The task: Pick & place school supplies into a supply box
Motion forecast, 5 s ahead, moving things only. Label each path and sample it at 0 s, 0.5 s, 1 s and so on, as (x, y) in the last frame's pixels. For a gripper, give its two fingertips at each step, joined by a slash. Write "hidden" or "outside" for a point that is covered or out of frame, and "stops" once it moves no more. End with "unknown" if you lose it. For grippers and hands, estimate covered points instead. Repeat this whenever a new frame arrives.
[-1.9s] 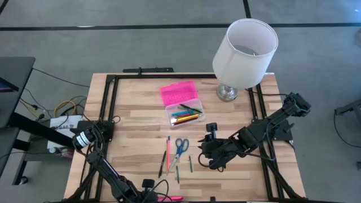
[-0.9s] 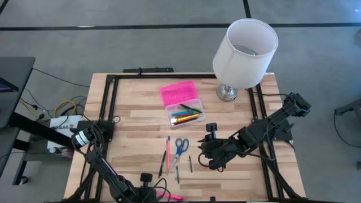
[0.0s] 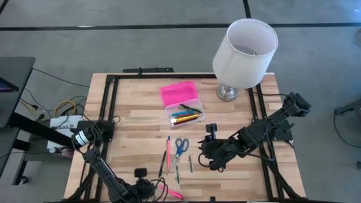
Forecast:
robot's left gripper: (151, 186)/(151, 188) (152, 187)/(152, 194) (150, 187)/(151, 191) (151, 182)/(151, 182) (150, 157)/(150, 157) (159, 141)/(159, 141) (178, 124)/(178, 124) (183, 108)/(183, 109) (183, 107)/(183, 109) (179, 109)/(179, 114) (170, 120)/(170, 125)
robot's right gripper: (199, 147)/(199, 143) (199, 147)/(199, 143) (200, 148)/(199, 143) (200, 148)/(199, 143) (200, 148)/(199, 143) (201, 149)/(200, 145) (211, 157)/(210, 153) (219, 162)/(219, 157) (220, 163)/(219, 159) (211, 160)/(212, 155) (196, 160)/(197, 156)

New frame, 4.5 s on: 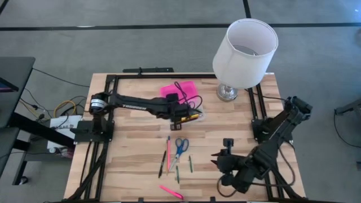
robot's left gripper: (179, 109)/(179, 114) (170, 120)/(170, 125) (149, 136)/(151, 141) (144, 139)/(146, 144) (145, 140)/(147, 145) stops
robot's right gripper: (211, 160)/(212, 155) (196, 160)/(197, 156) (190, 158)/(191, 155) (187, 162)/(189, 159) (189, 163)/(191, 160) (190, 160)/(192, 157) (190, 162)/(192, 159) (195, 162)/(197, 159) (198, 160)/(198, 156) (198, 154)/(199, 151) (206, 152)/(208, 148)

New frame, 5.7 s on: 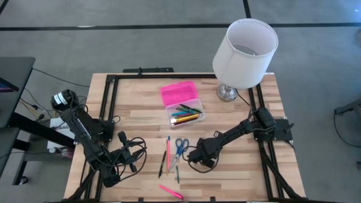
robot's left gripper: (145, 142)/(147, 147) (145, 142)/(147, 147) (145, 142)/(147, 147) (145, 142)/(147, 147) (145, 142)/(147, 147) (145, 142)/(147, 147) (145, 142)/(147, 147) (145, 143)/(147, 148) (145, 143)/(147, 148) (147, 145)/(148, 150) (155, 150)/(156, 155)
robot's right gripper: (216, 151)/(217, 147) (215, 151)/(216, 148) (215, 150)/(215, 149) (215, 149)/(215, 149) (208, 146)/(208, 145) (205, 138)/(205, 138) (190, 117)/(190, 117) (188, 113)/(188, 112) (193, 117)/(193, 112) (196, 135)/(196, 130) (210, 137)/(211, 132)

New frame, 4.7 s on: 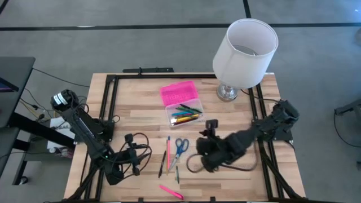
robot's left gripper: (150, 147)/(151, 153) (159, 151)/(160, 157) (162, 154)/(163, 159) (161, 156)/(164, 160) (161, 157)/(164, 161) (161, 159)/(164, 163) (160, 159)/(162, 163) (155, 157)/(157, 161) (154, 156)/(155, 161) (155, 156)/(155, 158) (152, 149)/(152, 150)
robot's right gripper: (200, 137)/(200, 132) (215, 135)/(216, 130) (220, 126)/(221, 122) (220, 131)/(220, 126) (219, 132)/(219, 128) stops

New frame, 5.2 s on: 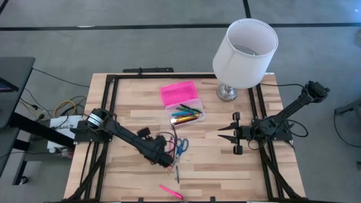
robot's left gripper: (149, 143)/(149, 144) (162, 123)/(162, 124) (180, 108)/(180, 109) (183, 104)/(184, 106) (179, 104)/(180, 108) (170, 115)/(171, 120) (160, 139)/(162, 143) (150, 154)/(152, 159) (148, 158)/(149, 162) stops
robot's right gripper: (218, 135)/(218, 130) (218, 135)/(218, 130) (217, 135)/(217, 131) (217, 136)/(217, 131) (217, 136)/(217, 132) (212, 134)/(212, 130) (199, 144)/(198, 140) (185, 148)/(183, 145) (184, 148)/(182, 145) (186, 144)/(183, 141) (189, 146)/(185, 139)

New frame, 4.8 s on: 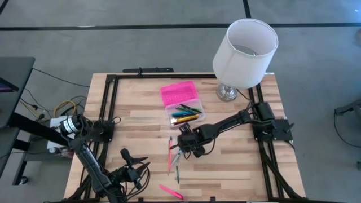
pink mechanical pencil: (170, 154) (169, 154) (164, 152) stops
wooden pencil: (169, 157) (167, 157) (158, 153) (146, 148) (137, 145) (134, 144) stops
blue-handled scissors: (180, 152) (180, 151) (183, 147) (185, 145) (185, 145) (185, 145) (185, 145) (185, 145) (187, 140) (188, 120) (188, 109)
robot's left gripper: (148, 158)/(149, 162) (148, 158)/(149, 162) (147, 158)/(149, 163) (146, 157)/(148, 161) (135, 143)/(137, 146) (133, 144)/(136, 147) (136, 144)/(138, 148) stops
robot's right gripper: (189, 145)/(185, 139) (189, 146)/(186, 139) (192, 145)/(190, 141) (197, 144)/(196, 141) (197, 144)/(196, 141) (196, 144)/(195, 141) (196, 144)/(196, 141) (196, 143)/(195, 141) (196, 136)/(195, 134) (197, 111)/(197, 109) (196, 112)/(195, 108)

